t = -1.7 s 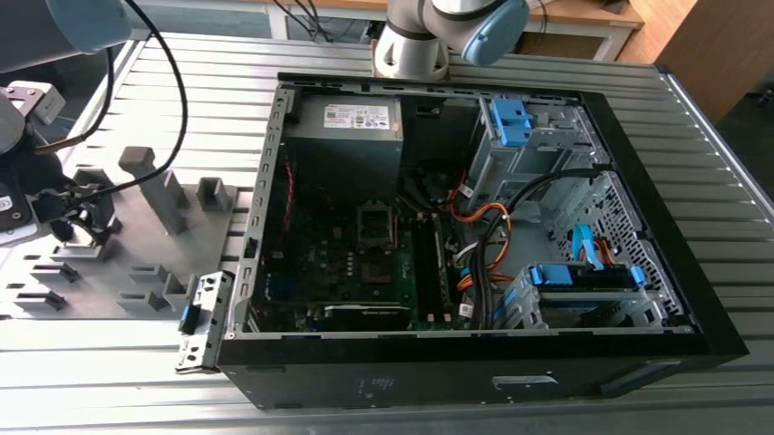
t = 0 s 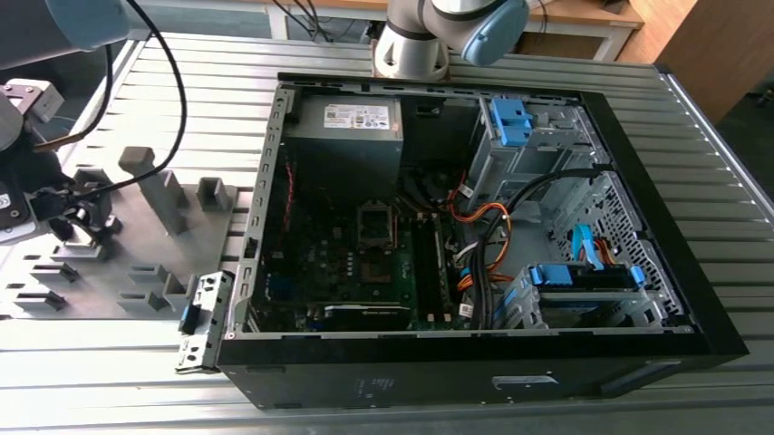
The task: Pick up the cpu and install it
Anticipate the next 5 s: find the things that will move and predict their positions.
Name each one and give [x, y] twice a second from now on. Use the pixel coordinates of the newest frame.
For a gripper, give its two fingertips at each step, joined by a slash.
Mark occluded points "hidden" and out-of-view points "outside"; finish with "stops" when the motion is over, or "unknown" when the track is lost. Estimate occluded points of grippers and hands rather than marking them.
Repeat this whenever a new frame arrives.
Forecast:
square silver CPU chip: [80, 243] [77, 240] [75, 237] [73, 234] [70, 231] [61, 221] [51, 211] [40, 201] [28, 188] [20, 181] [16, 176]
gripper: [102, 237]/[72, 236] [101, 237]/[71, 235] [101, 236]/[70, 235] [100, 235]/[69, 233] [96, 230]/[64, 228] [87, 221]/[55, 219] [79, 211]/[45, 209] [68, 199]/[33, 197] [58, 188]/[22, 186] [48, 177]/[10, 174] [43, 171]/[5, 169]

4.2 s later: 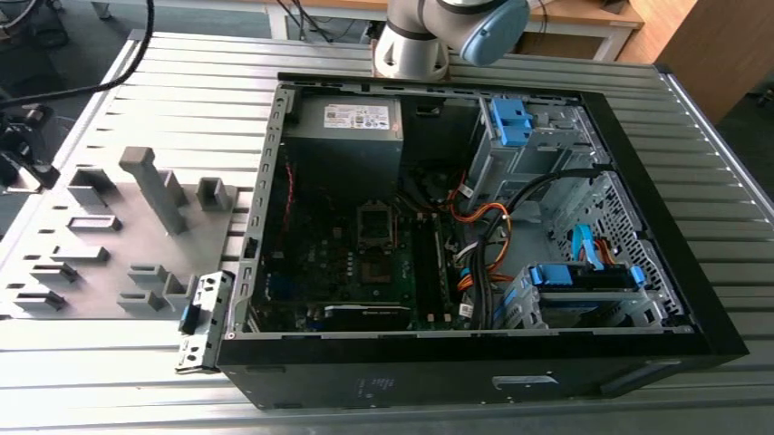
square silver CPU chip: [23, 184] [18, 179] [14, 175] [8, 167] [2, 158] hidden hidden hidden hidden hidden hidden
gripper: [54, 183]/[17, 181] [44, 173]/[6, 170] [43, 171]/[5, 169] [41, 169]/[2, 167] [31, 158]/outside [21, 147]/outside [16, 142]/outside [16, 141]/outside [15, 141]/outside [15, 140]/outside [23, 141]/outside

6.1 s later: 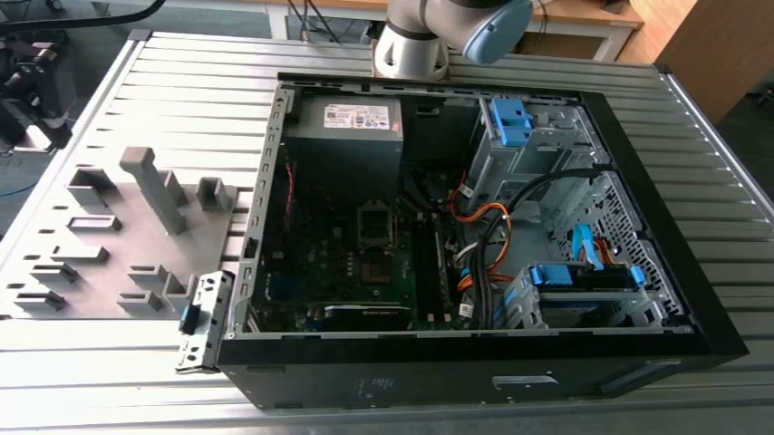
square silver CPU chip: [34, 141] [45, 141] [53, 140] [50, 138] [50, 138] [64, 137] [81, 137] [102, 137] [123, 138] [145, 139] [167, 139]
gripper: [59, 142]/[17, 139] [80, 142]/[39, 139] [85, 142]/[44, 139] [81, 136]/[39, 133] [81, 136]/[39, 133] [89, 136]/[47, 133] [107, 137]/[65, 134] [128, 137]/[87, 134] [149, 138]/[108, 135] [170, 139]/[129, 136] [190, 139]/[150, 136]

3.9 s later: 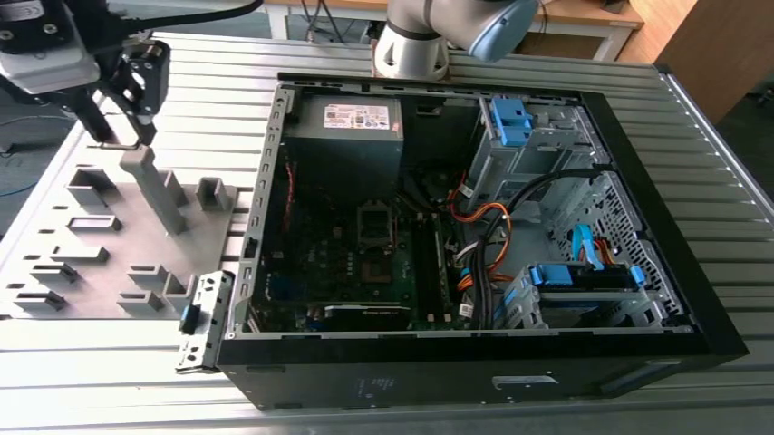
square silver CPU chip: [118, 138] [140, 138] [162, 139] [184, 139] [207, 140] [230, 140] [256, 141] [283, 141] [307, 142] [329, 143] [351, 144]
gripper: [145, 138]/[104, 135] [166, 138]/[125, 136] [186, 139]/[146, 136] [207, 140]/[167, 137] [228, 140]/[189, 138] [251, 141]/[212, 138] [278, 142]/[240, 139] [301, 143]/[263, 140] [325, 143]/[287, 141] [347, 144]/[310, 141] [369, 145]/[332, 142]

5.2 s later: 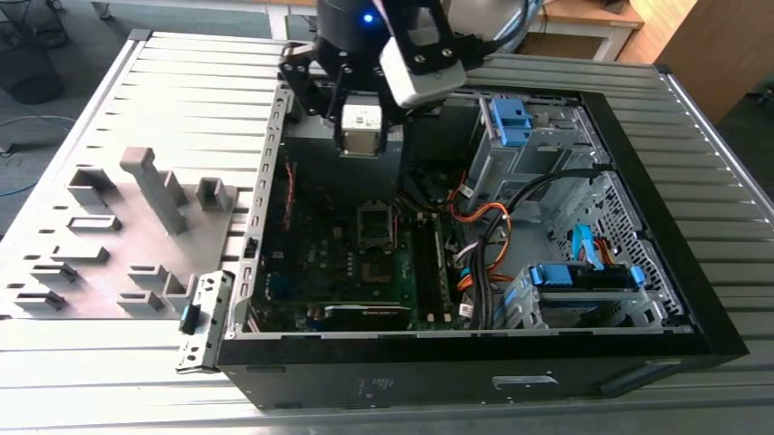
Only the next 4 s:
square silver CPU chip: [360, 144] [378, 145] [388, 145] [393, 145] [393, 146] [393, 147] [392, 150] [390, 154] [389, 158]
gripper: [377, 145]/[340, 142] [395, 146]/[359, 143] [409, 146]/[373, 143] [413, 146]/[377, 143] [413, 146]/[377, 143] [413, 147]/[377, 144] [411, 151]/[375, 148] [408, 155]/[373, 153] [408, 157]/[372, 155]

